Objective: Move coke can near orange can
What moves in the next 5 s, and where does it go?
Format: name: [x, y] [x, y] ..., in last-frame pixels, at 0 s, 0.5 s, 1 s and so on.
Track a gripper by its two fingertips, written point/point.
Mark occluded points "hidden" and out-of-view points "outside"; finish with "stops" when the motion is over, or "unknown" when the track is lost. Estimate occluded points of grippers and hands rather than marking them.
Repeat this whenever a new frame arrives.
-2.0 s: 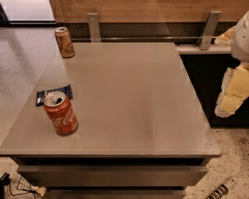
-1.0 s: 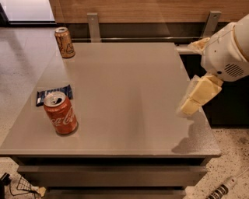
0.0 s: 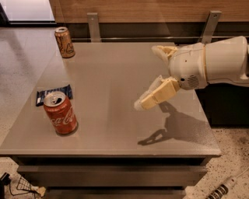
robot gripper with yellow fingers: [137, 106]/[153, 49] [134, 109]/[151, 51] [124, 117]/[140, 60] [109, 125]/[126, 69] [92, 131]/[111, 74] [77, 135]/[97, 79] [66, 138]/[85, 81] [55, 138]/[74, 83] [50, 128]/[64, 90] [49, 120]/[58, 96] [47, 121]/[57, 96]

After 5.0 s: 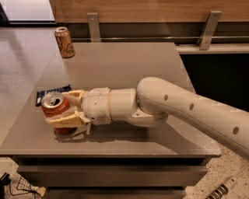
red coke can: [59, 113] [62, 106] [72, 84] [87, 60] [95, 48] [98, 40] [94, 38] [88, 43] [84, 46] stops
robot gripper with yellow fingers: [47, 121]/[57, 96] [51, 113]/[60, 89] [61, 88]/[72, 68] [77, 62]/[88, 46] [87, 48]/[97, 35] [89, 40]/[100, 29] [86, 38]/[96, 28] [80, 43]/[89, 33] [76, 46]/[85, 35] [75, 46]/[85, 35] [73, 49]/[88, 34]

